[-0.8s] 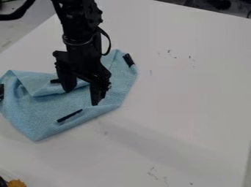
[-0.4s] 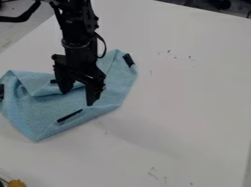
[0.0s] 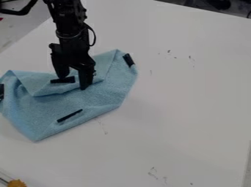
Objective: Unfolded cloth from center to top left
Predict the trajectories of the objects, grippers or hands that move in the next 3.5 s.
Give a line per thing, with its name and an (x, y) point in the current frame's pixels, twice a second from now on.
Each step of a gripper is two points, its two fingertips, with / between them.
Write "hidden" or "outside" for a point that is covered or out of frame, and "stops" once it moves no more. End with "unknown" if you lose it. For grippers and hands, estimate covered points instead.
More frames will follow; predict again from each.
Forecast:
blue cloth: (64, 96) (64, 96) (64, 96) (63, 97) (62, 97) (71, 84) (73, 79) (73, 78)
black gripper: (62, 78)/(83, 89) (64, 81)/(80, 89) (65, 85)/(76, 89) (65, 86)/(72, 89) (66, 73)/(71, 76) (68, 48)/(73, 51) (67, 46)/(72, 49) (59, 32)/(68, 39)

